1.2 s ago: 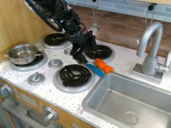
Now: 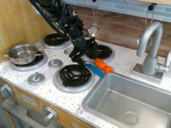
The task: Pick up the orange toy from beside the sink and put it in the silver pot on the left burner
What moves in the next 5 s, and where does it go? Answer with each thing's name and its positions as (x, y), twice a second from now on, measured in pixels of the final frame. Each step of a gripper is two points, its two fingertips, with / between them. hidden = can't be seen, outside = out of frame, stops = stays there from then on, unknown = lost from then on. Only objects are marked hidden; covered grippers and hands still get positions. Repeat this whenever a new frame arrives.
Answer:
orange toy: (103, 66) (104, 66) (104, 65) (106, 65) (107, 65) (106, 68) (104, 55) (99, 41) (82, 38) (65, 36) (45, 32)
black robot gripper: (83, 66)/(95, 58) (87, 65)/(100, 55) (94, 64)/(107, 58) (100, 68)/(112, 62) (102, 68)/(110, 64) (101, 71)/(110, 66) (99, 59)/(108, 52) (94, 46)/(103, 37) (76, 44)/(83, 35) (57, 41)/(64, 33) (39, 36)/(44, 29)

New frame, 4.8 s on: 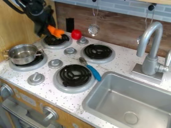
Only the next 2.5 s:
orange toy: (55, 31) (31, 32) (21, 39) (24, 44) (25, 48) (25, 53)
black robot gripper: (49, 36)/(54, 28) (24, 37)/(29, 29) (15, 44)/(20, 37) (18, 48)/(23, 41) (18, 52)/(23, 45) (17, 56)/(25, 47)

